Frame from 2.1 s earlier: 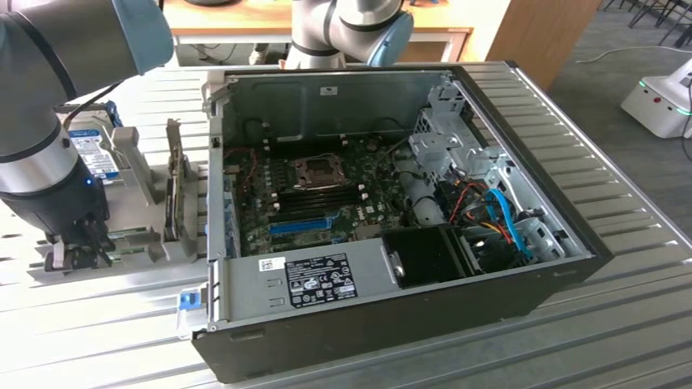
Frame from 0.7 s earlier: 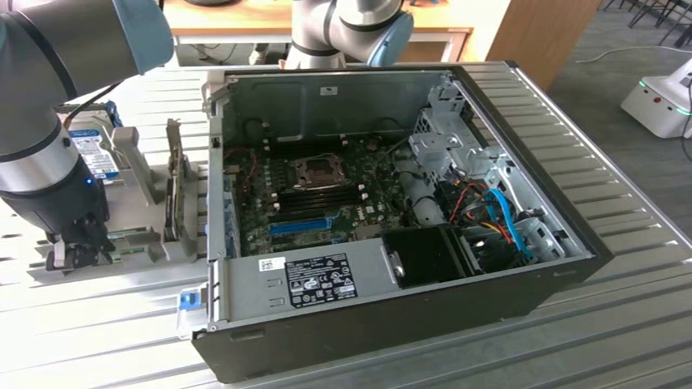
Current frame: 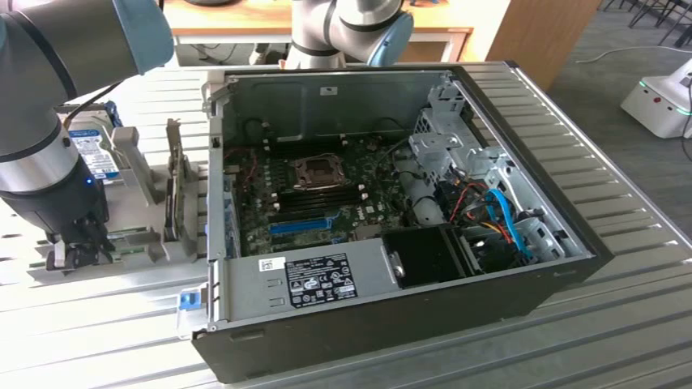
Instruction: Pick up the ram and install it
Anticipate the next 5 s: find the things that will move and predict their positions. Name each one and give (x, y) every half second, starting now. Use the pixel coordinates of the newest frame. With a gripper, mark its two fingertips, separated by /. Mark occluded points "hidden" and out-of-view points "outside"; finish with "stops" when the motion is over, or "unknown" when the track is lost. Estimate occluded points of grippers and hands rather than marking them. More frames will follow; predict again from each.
green RAM stick: (89, 259) (89, 259) (89, 259) (89, 259) (88, 259) (87, 258) (86, 256) (83, 254) (80, 250) (76, 245) (71, 239)
black robot gripper: (108, 261)/(111, 252) (108, 260)/(110, 254) (108, 259)/(109, 255) (108, 259)/(109, 255) (108, 259)/(109, 254) (106, 258)/(107, 253) (103, 255)/(104, 251) (100, 253)/(101, 248) (97, 249)/(98, 244) (92, 244)/(93, 240) (86, 238)/(87, 233)

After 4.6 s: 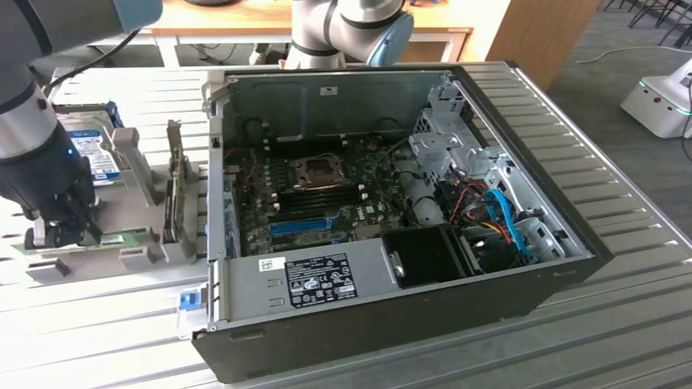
green RAM stick: (76, 244) (70, 238) (63, 232) (56, 224) (51, 218) (46, 212) (41, 206) (37, 200) (32, 195) (28, 188) (23, 181)
black robot gripper: (91, 243)/(92, 239) (85, 236)/(86, 232) (79, 230)/(80, 225) (72, 222)/(74, 218) (67, 216)/(68, 212) (62, 211)/(63, 206) (57, 205)/(58, 201) (52, 199)/(53, 195) (47, 193)/(49, 189) (42, 186)/(43, 182) (36, 179)/(38, 174)

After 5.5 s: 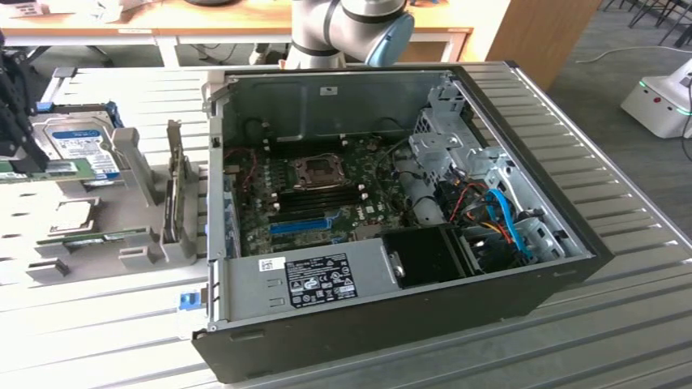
green RAM stick: (17, 174) (12, 166) (7, 159) (6, 155) (14, 155) (22, 154) (30, 153) (37, 153) (46, 151) (55, 150) (65, 149)
black robot gripper: (30, 172)/(31, 168) (24, 164)/(25, 159) (19, 157)/(20, 152) (18, 152)/(19, 148) (28, 152)/(29, 147) (37, 151)/(38, 146) (46, 150)/(47, 146) (54, 149)/(56, 145) (63, 149)/(64, 145) (71, 148)/(72, 144) (83, 148)/(84, 143)

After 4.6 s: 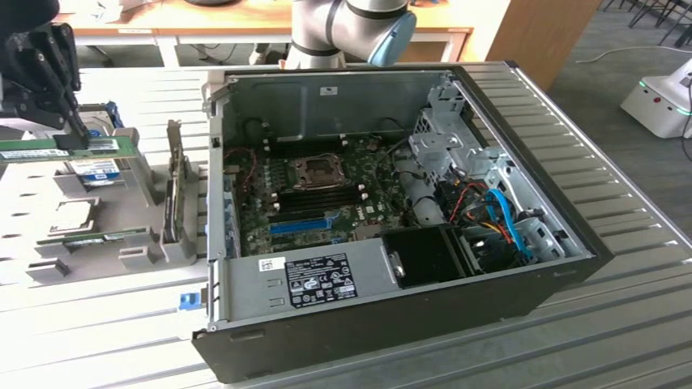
green RAM stick: (56, 150) (67, 149) (81, 147) (91, 147) (99, 147) (108, 146) (118, 145) (130, 144) (141, 144) (150, 143) (157, 143)
black robot gripper: (72, 148)/(73, 144) (85, 147)/(86, 143) (99, 146)/(101, 142) (111, 145)/(112, 141) (120, 144)/(121, 140) (129, 144)/(130, 139) (139, 143)/(140, 139) (151, 142)/(152, 138) (163, 141)/(164, 137) (171, 141)/(172, 136) (177, 140)/(178, 136)

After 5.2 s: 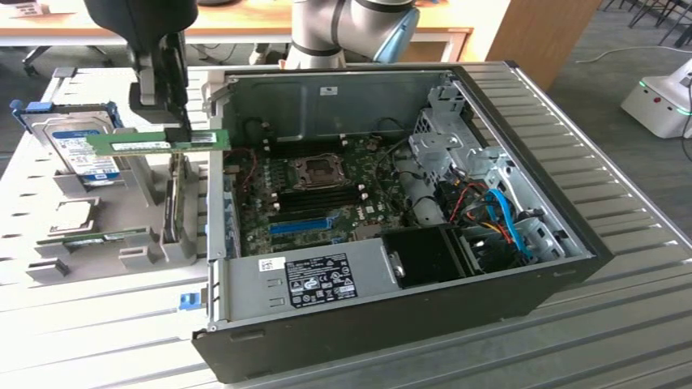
green RAM stick: (159, 143) (167, 142) (176, 142) (184, 142) (189, 140) (197, 140) (207, 140) (218, 139) (229, 138) (242, 138) (257, 136)
black robot gripper: (180, 140)/(181, 136) (188, 140)/(189, 135) (196, 139)/(197, 135) (204, 138)/(205, 134) (210, 138)/(211, 134) (218, 138)/(218, 133) (227, 137)/(227, 133) (238, 137)/(238, 132) (250, 136)/(250, 132) (263, 135)/(263, 131) (277, 134)/(277, 130)

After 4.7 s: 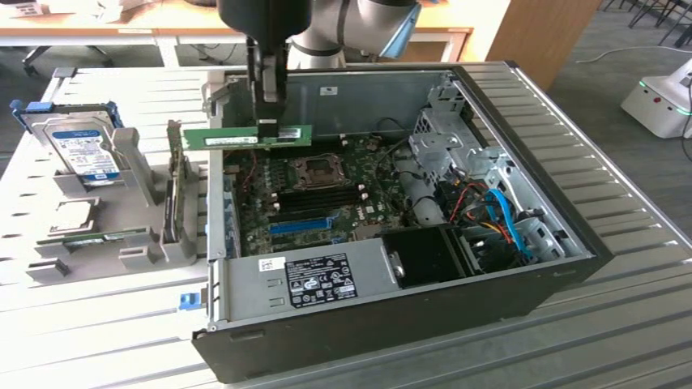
green RAM stick: (248, 137) (262, 136) (275, 135) (285, 134) (293, 133) (302, 133) (309, 132) (317, 132) stops
black robot gripper: (268, 135)/(268, 131) (282, 134)/(282, 129) (295, 132)/(295, 128) (304, 132)/(304, 127) (314, 131)/(314, 127) (322, 130)/(322, 126) (330, 130)/(330, 126) (338, 130)/(338, 126) stops

